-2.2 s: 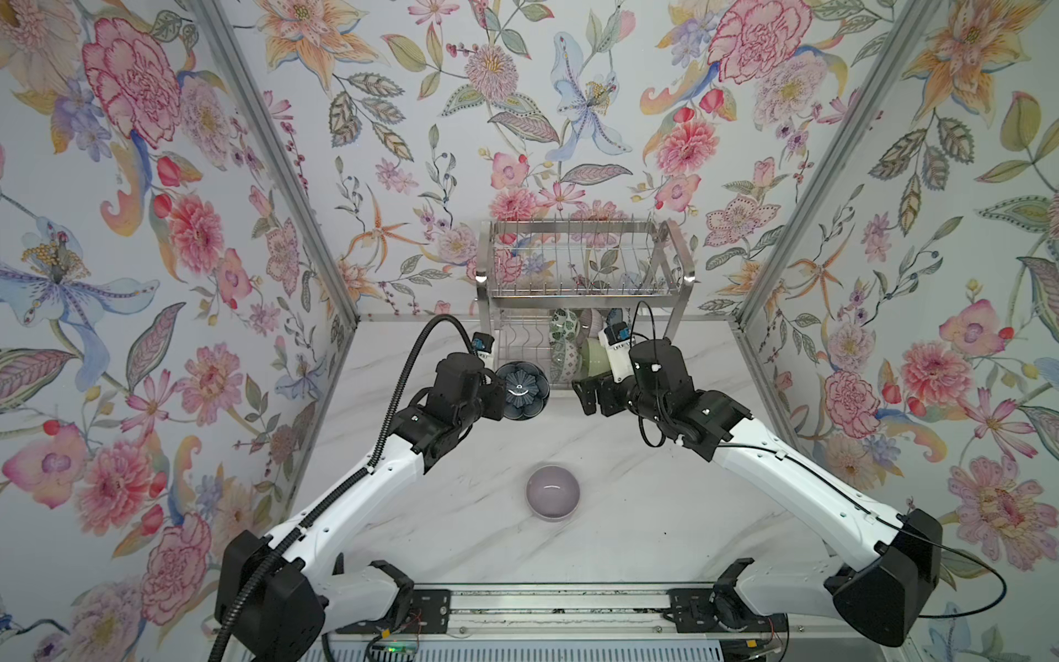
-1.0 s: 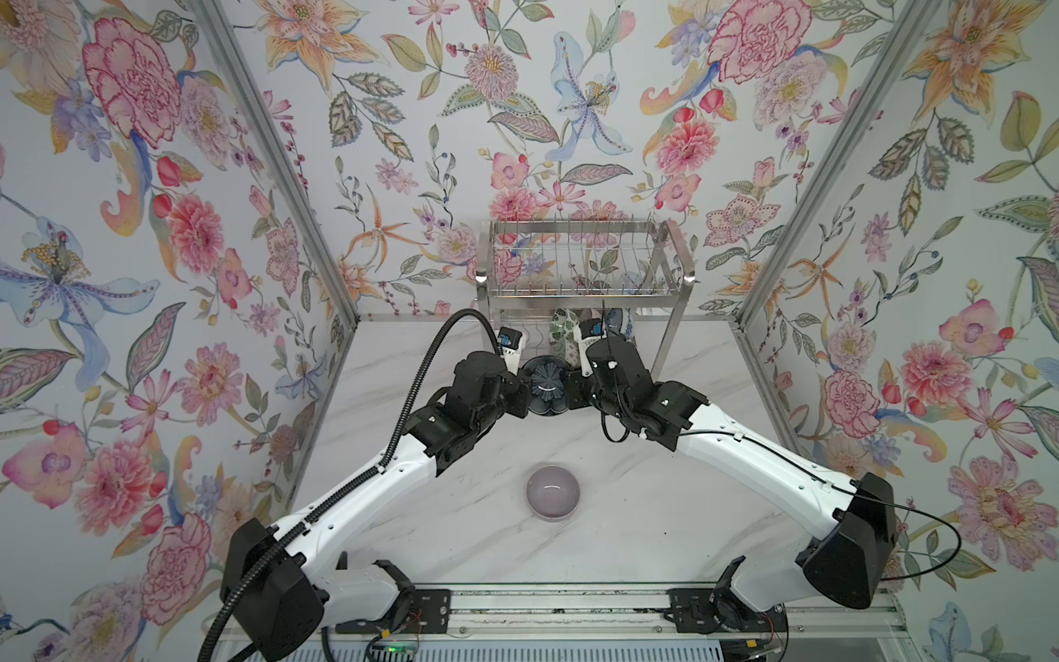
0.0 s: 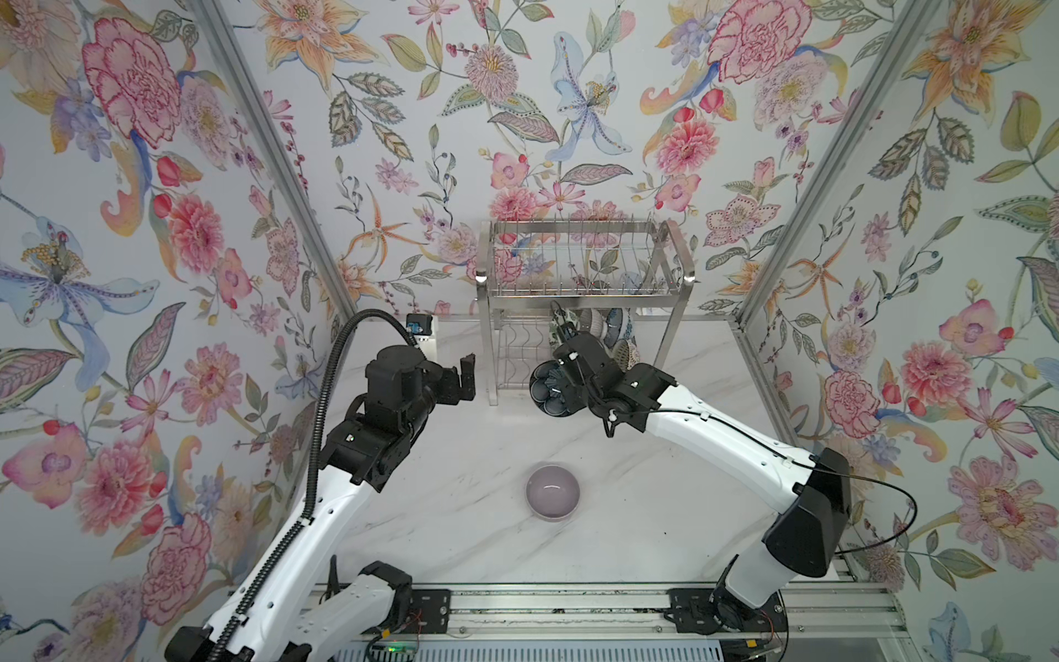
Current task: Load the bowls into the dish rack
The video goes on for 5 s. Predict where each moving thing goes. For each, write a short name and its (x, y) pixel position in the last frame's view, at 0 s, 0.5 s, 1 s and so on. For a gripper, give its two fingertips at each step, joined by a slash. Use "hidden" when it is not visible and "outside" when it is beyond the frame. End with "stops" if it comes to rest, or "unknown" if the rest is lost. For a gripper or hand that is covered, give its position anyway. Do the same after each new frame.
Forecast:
dark blue patterned bowl: (558, 389) (540, 387) (538, 375) (537, 365) (538, 359) (539, 353) (540, 346) (542, 340) (543, 336) stops
robot's left gripper: (423, 354)/(474, 358) (406, 359)/(454, 361) stops
robot's right gripper: (576, 376)/(580, 374) (553, 367)/(556, 364) (557, 358)/(560, 355) (552, 354)/(554, 351) (554, 346)/(556, 344) (552, 341)/(554, 339) (546, 333)/(549, 331) (547, 334)/(550, 332) (542, 322)/(544, 321) stops

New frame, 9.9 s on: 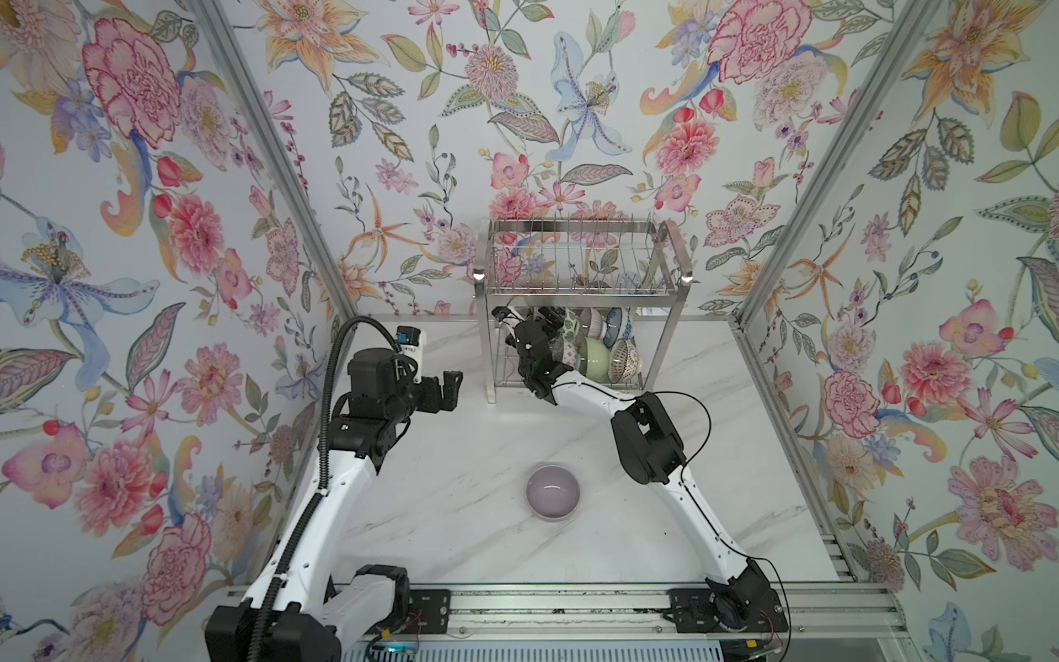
lavender bowl: (553, 492) (553, 492) (553, 492) (553, 492) (553, 492) (553, 492) (553, 492) (551, 490) (549, 488) (544, 430) (534, 367)
robot's left gripper: (418, 370)/(461, 375) (417, 373)/(460, 378) (419, 376)/(462, 381) (462, 415)/(503, 428) (497, 448)/(535, 465) (508, 468)/(545, 485) (510, 473)/(547, 489) (527, 477)/(541, 483) (530, 478)/(533, 479) (520, 416)/(524, 417) (507, 356)/(511, 357)
robot's right gripper: (523, 321)/(547, 300) (529, 327)/(555, 304) (528, 351)/(556, 324) (571, 364)/(617, 340) (617, 393)/(664, 382) (621, 395)/(667, 387) (614, 397)/(659, 389) (615, 400)/(660, 392) (618, 402)/(663, 394) (611, 388)/(656, 380) (551, 364)/(595, 350)

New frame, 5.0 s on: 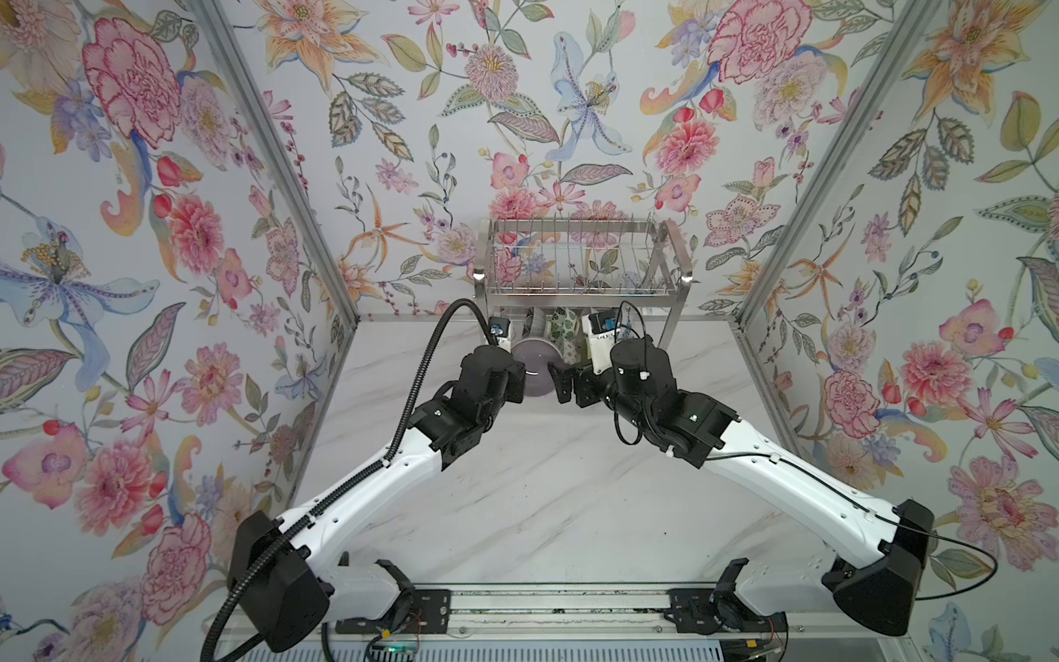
robot's left gripper: (507, 356)/(511, 357) (516, 338)/(520, 339) (516, 341)/(520, 342) (478, 329)/(527, 339) (412, 342)/(464, 344) (400, 351)/(451, 351) stops
robot's right gripper: (551, 364)/(595, 350) (552, 346)/(571, 342) (561, 345)/(567, 344) (565, 351)/(569, 350) (560, 355)/(564, 352) (550, 361)/(552, 358) (546, 345)/(548, 341) (548, 346)/(550, 343) (554, 341)/(556, 338) stops

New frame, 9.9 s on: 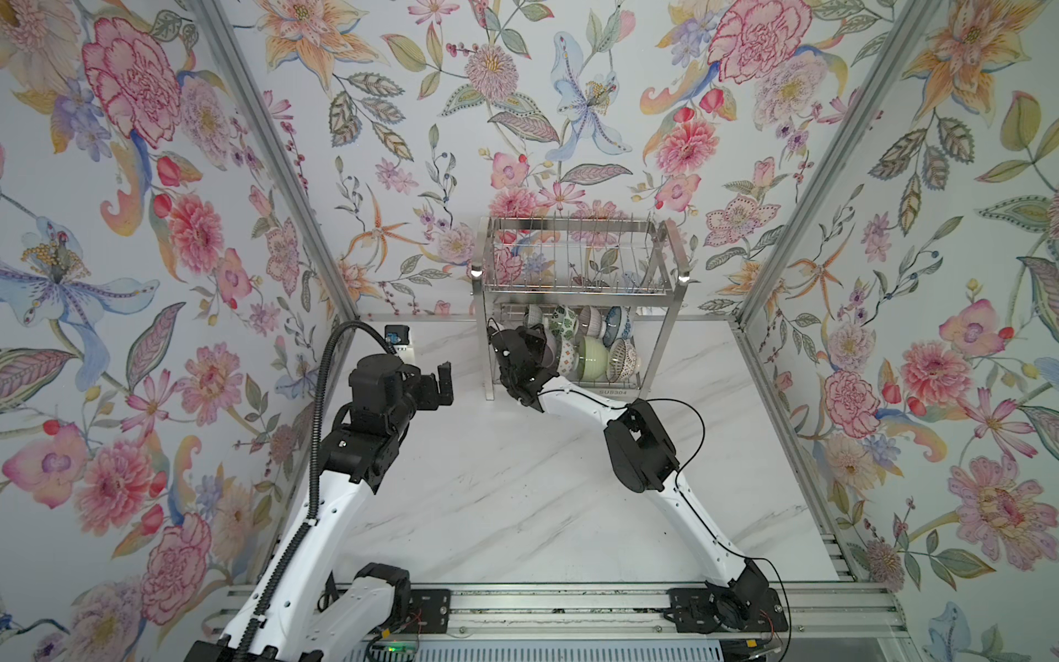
robot's right gripper: (539, 327)/(540, 325) (540, 327)/(541, 325) (540, 328)/(540, 326) (535, 331)/(536, 327) (531, 333)/(532, 329) (531, 337)/(532, 330) (529, 339)/(531, 328) (526, 341)/(528, 329) (519, 347)/(526, 329) (511, 363)/(526, 333) (518, 376)/(534, 347)

